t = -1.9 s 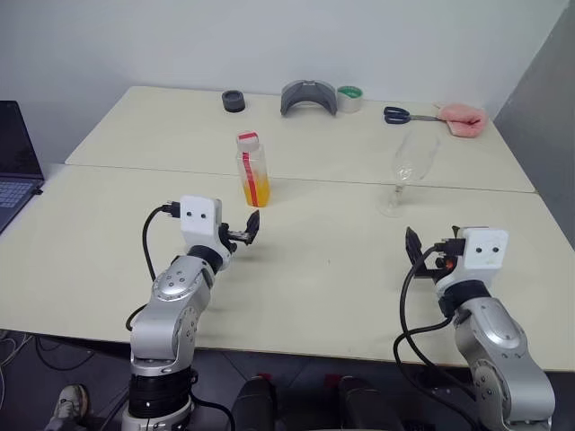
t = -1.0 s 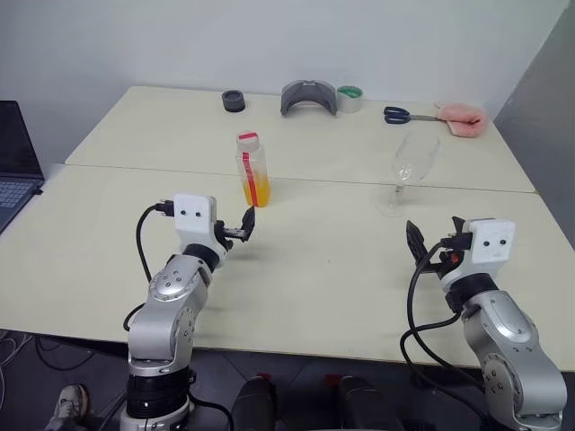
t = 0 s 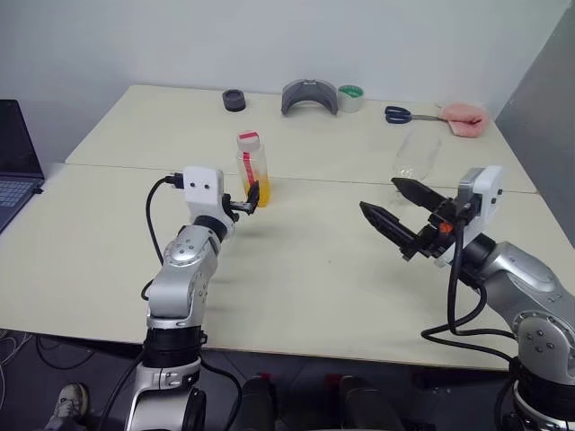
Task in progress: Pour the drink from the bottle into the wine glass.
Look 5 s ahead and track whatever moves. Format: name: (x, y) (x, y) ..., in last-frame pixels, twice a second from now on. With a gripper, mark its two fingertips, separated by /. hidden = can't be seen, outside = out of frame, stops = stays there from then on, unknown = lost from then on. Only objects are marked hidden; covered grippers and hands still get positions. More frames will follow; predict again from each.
clear bottle of orange drink: (253, 171) (253, 171) (253, 171) (255, 171) (256, 171) (278, 174) (324, 189) (349, 202) (340, 215) (330, 228) (333, 226)
bottle cap with red stripe: (248, 140) (248, 140) (248, 140) (250, 140) (252, 139) (277, 140) (329, 152) (357, 164) (344, 175) (331, 185) (336, 187)
left gripper: (215, 178)/(258, 181) (223, 168)/(265, 171) (234, 154)/(273, 155) (237, 151)/(272, 153) (241, 148)/(272, 150) (267, 149)/(294, 154) (319, 165)/(343, 177) (350, 177)/(370, 194) (349, 186)/(362, 210) (347, 196)/(355, 225) (348, 195)/(358, 223)
right gripper: (359, 202)/(391, 179) (352, 201)/(383, 177) (346, 200)/(377, 174) (345, 197)/(377, 172) (343, 195)/(377, 169) (342, 183)/(377, 159) (333, 171)/(368, 148) (328, 162)/(360, 139) (322, 176)/(340, 152) (316, 189)/(319, 164) (327, 199)/(338, 161)

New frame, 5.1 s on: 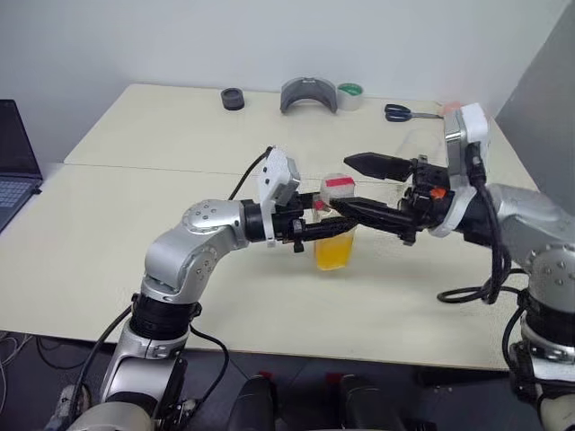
clear bottle of orange drink: (334, 225) (328, 215) (329, 215) (326, 225) (332, 227) (326, 220) (327, 219) (325, 224) (325, 232) (319, 223) (318, 221)
bottle cap with red stripe: (338, 187) (334, 179) (336, 179) (329, 183) (334, 188) (330, 181) (331, 180) (329, 183) (326, 192) (321, 184) (320, 182)
left gripper: (348, 194)/(359, 222) (334, 187)/(347, 212) (336, 187)/(351, 213) (344, 195)/(351, 224) (349, 198)/(355, 228) (342, 194)/(349, 221) (343, 193)/(349, 221) (343, 197)/(349, 225) (343, 205)/(349, 234) (336, 197)/(343, 224) (335, 195)/(342, 222)
right gripper: (330, 201)/(343, 160) (306, 171)/(345, 149) (312, 170)/(336, 156) (306, 186)/(312, 163) (338, 222)/(343, 172) (303, 181)/(341, 156) (303, 171)/(328, 155) (300, 186)/(312, 163) (301, 210)/(299, 175) (301, 180)/(332, 150) (295, 175)/(334, 145)

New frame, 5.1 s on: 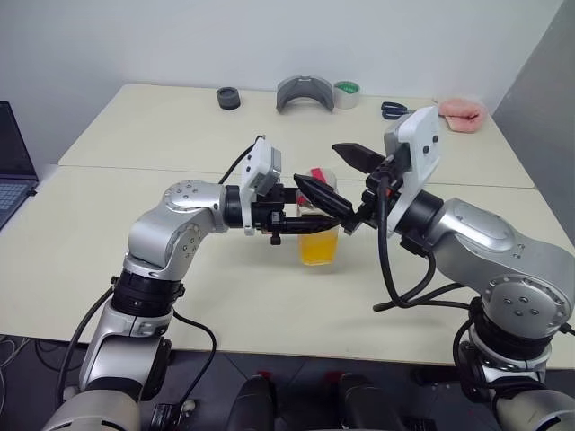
clear bottle of orange drink: (318, 221) (319, 220) (321, 221) (322, 221) (322, 221) (321, 221) (326, 220) (324, 230) (313, 223) (303, 215) (294, 207)
bottle cap with red stripe: (320, 182) (321, 182) (323, 182) (323, 182) (323, 182) (323, 181) (329, 178) (339, 158) (367, 179) (376, 220) (385, 261)
left gripper: (335, 195)/(342, 222) (336, 194)/(343, 221) (338, 194)/(344, 221) (339, 194)/(345, 221) (339, 194)/(345, 221) (338, 194)/(344, 221) (342, 193)/(349, 222) (343, 204)/(349, 233) (328, 197)/(337, 224) (315, 188)/(327, 214) (302, 180)/(316, 203)
right gripper: (293, 175)/(332, 145) (301, 183)/(338, 152) (314, 190)/(350, 158) (320, 191)/(354, 161) (292, 199)/(319, 165) (299, 182)/(316, 164) (306, 185)/(315, 162) (317, 171)/(322, 143) (345, 176)/(359, 148) (356, 202)/(378, 172) (368, 227)/(397, 196)

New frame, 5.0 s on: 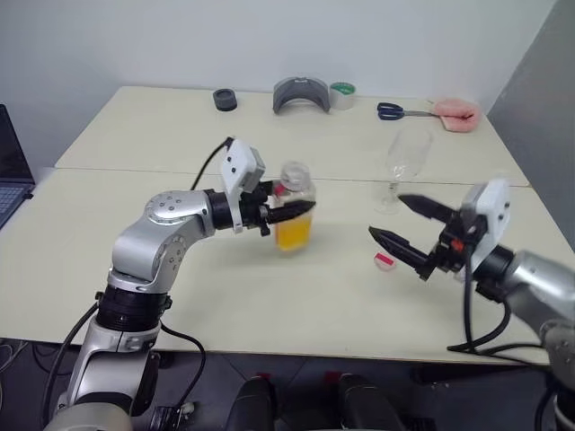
clear bottle of orange drink: (294, 207) (230, 175) (210, 174) (207, 173) (208, 173) (199, 175) (198, 175) (196, 175) (194, 175) stops
clear wine glass: (404, 171) (411, 171) (413, 171) (413, 171) (411, 170) (402, 169) (402, 169) (402, 168) (379, 171) (323, 182) (268, 193)
left gripper: (302, 180)/(316, 203) (218, 155)/(246, 161) (192, 156)/(227, 158) (183, 171)/(229, 174) (195, 217)/(239, 229) (268, 232)/(293, 270) (276, 218)/(300, 256) (280, 214)/(304, 250) (259, 224)/(287, 258) (211, 247)/(247, 276) (164, 270)/(207, 293)
right gripper: (368, 227)/(397, 196) (322, 215)/(338, 171) (307, 227)/(323, 183) (309, 227)/(328, 187) (332, 234)/(360, 208) (373, 224)/(407, 216) (368, 195)/(402, 188) (372, 183)/(397, 179) (363, 190)/(373, 186) (315, 204)/(325, 197) (266, 219)/(277, 207)

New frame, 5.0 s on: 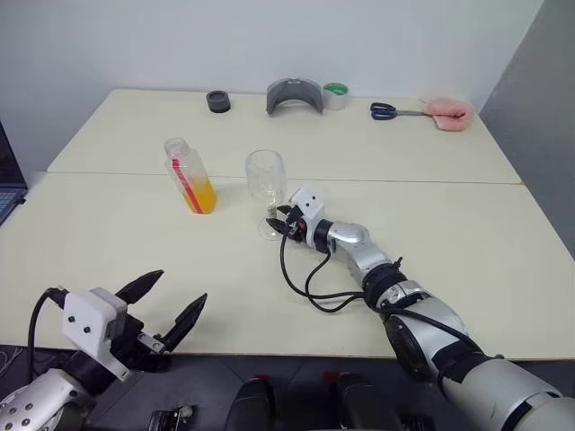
clear bottle of orange drink: (190, 177) (193, 176) (196, 175) (199, 173) (199, 173) (199, 173) (201, 171) (215, 152) (233, 120) stops
left gripper: (164, 270)/(207, 293) (167, 237)/(209, 255) (166, 198)/(208, 207) (164, 181)/(205, 189) (177, 172)/(216, 180) (185, 161)/(223, 168) (190, 157)/(217, 164) (207, 135)/(232, 151) (236, 90)/(256, 121) (238, 100)/(251, 110) (238, 115)/(254, 107)
right gripper: (266, 219)/(277, 207) (295, 239)/(311, 211) (331, 256)/(346, 215) (328, 243)/(346, 205) (329, 234)/(349, 196) (331, 224)/(353, 188) (336, 214)/(361, 179) (340, 195)/(369, 159) (333, 216)/(362, 180) (327, 228)/(355, 190) (324, 230)/(351, 193)

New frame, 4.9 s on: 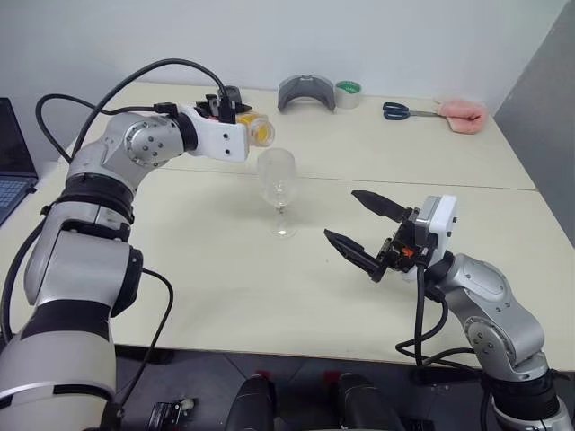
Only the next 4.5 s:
clear bottle of orange drink: (234, 124) (239, 121) (243, 119) (240, 118) (241, 112) (242, 110) (224, 105) (197, 123) (190, 169) (192, 178)
left gripper: (237, 114)/(252, 108) (242, 117)/(258, 102) (245, 119)/(262, 101) (243, 119)/(261, 101) (244, 113)/(261, 95) (244, 109)/(261, 91) (222, 99)/(243, 93) (185, 114)/(215, 120) (176, 160)/(211, 164) (178, 173)/(219, 178)
right gripper: (324, 230)/(351, 192) (324, 232)/(352, 194) (325, 232)/(352, 195) (324, 232)/(352, 195) (324, 231)/(352, 194) (324, 230)/(352, 193) (324, 235)/(352, 196) (328, 250)/(353, 209) (331, 259)/(355, 217) (331, 257)/(355, 215)

